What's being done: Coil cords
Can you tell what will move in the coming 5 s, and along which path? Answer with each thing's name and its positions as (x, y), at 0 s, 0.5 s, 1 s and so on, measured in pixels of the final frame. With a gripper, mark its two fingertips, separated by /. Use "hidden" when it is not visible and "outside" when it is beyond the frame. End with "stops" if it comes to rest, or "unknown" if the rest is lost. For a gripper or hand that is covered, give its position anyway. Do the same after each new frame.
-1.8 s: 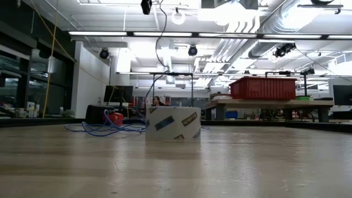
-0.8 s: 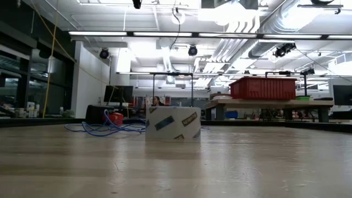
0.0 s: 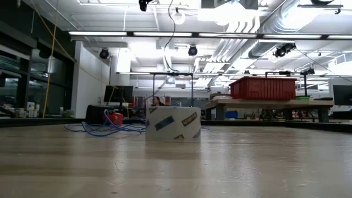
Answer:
blue cord: (150, 96) (149, 96) (149, 96) (149, 96) (150, 96) (152, 98) (151, 98) (149, 96) (144, 95) (145, 93) (141, 93)
left gripper: outside outside outside outside (167, 10)/(171, 4) (175, 11)/(177, 4) (174, 10)/(176, 4) (172, 6)/(174, 1) outside outside outside

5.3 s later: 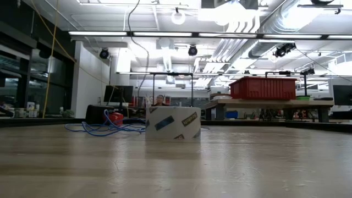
blue cord: (138, 92) (141, 93) (144, 95) (145, 95) (146, 95) (147, 95) (147, 95) (147, 95) (147, 94) (152, 94) (156, 92)
left gripper: outside outside outside outside (167, 29)/(171, 23) (169, 24)/(172, 18) (170, 26)/(173, 19) (168, 30)/(171, 25) (171, 10)/(173, 7) outside outside

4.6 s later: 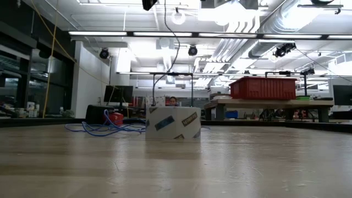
blue cord: (153, 93) (156, 92) (159, 91) (154, 94) (151, 96) (154, 97) (157, 98) (157, 98) (157, 98) (155, 98) (154, 97)
left gripper: outside outside outside outside (152, 22)/(153, 14) (160, 23)/(164, 15) (169, 24)/(175, 15) (178, 30)/(181, 23) (177, 29)/(180, 24) (173, 22)/(175, 18) (169, 18)/(171, 13)

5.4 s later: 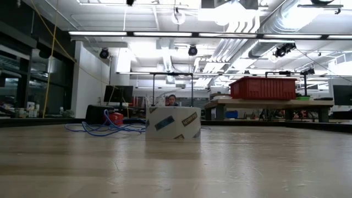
blue cord: (156, 98) (152, 96) (153, 97) (151, 96) (152, 96) (152, 96) (152, 96) (150, 96) (149, 95) (158, 91) (167, 88)
left gripper: outside outside outside (161, 8)/(164, 0) (166, 16)/(171, 7) (168, 19)/(171, 13) (167, 18)/(169, 14) outside outside outside outside

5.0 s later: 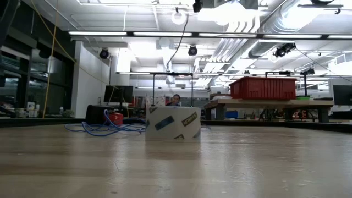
blue cord: (167, 88) (180, 91) (189, 93) (188, 91) (165, 91) (143, 91) (139, 91) stops
left gripper: outside outside outside outside outside outside outside (145, 10)/(146, 4) (150, 22)/(152, 15) (154, 24)/(156, 18) (154, 27)/(156, 22)

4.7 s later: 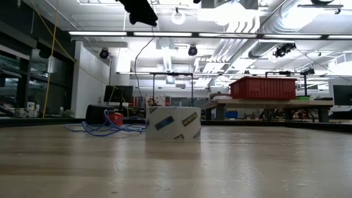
blue cord: (139, 91) (139, 91) (141, 91) (154, 91) (176, 91) (185, 90) (158, 89) (141, 91) stops
left gripper: (156, 25)/(157, 19) (154, 27)/(156, 23) (155, 26)/(156, 23) outside outside outside outside (144, 13)/(146, 6) (149, 9)/(150, 3) (154, 5)/(153, 1) (157, 2)/(156, 0)

